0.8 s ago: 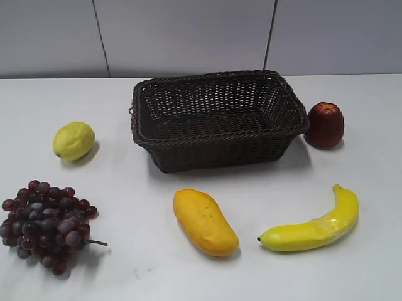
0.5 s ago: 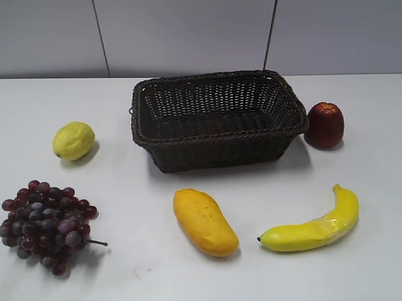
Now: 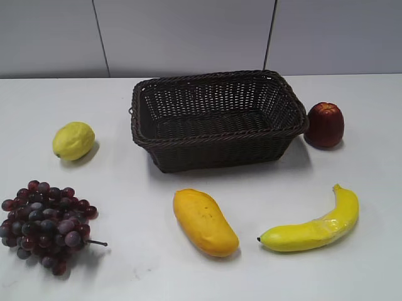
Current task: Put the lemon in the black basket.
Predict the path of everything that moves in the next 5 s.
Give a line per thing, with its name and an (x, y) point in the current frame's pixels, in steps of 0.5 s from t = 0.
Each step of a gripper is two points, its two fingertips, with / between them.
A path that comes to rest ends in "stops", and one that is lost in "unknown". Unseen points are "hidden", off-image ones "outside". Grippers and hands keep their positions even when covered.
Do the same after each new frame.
yellow lemon: (73, 141) (73, 141) (73, 141) (73, 140) (72, 118) (74, 92) (175, 38) (210, 109) (205, 122) (203, 124) (208, 125)
robot's left gripper: outside outside outside/(31, 111) (45, 113)/(77, 117) (62, 135)/(90, 138) (68, 87)/(92, 87) (167, 30)/(191, 24) (200, 99)/(226, 105) (146, 12)/(173, 17) (26, 54)/(57, 57) outside

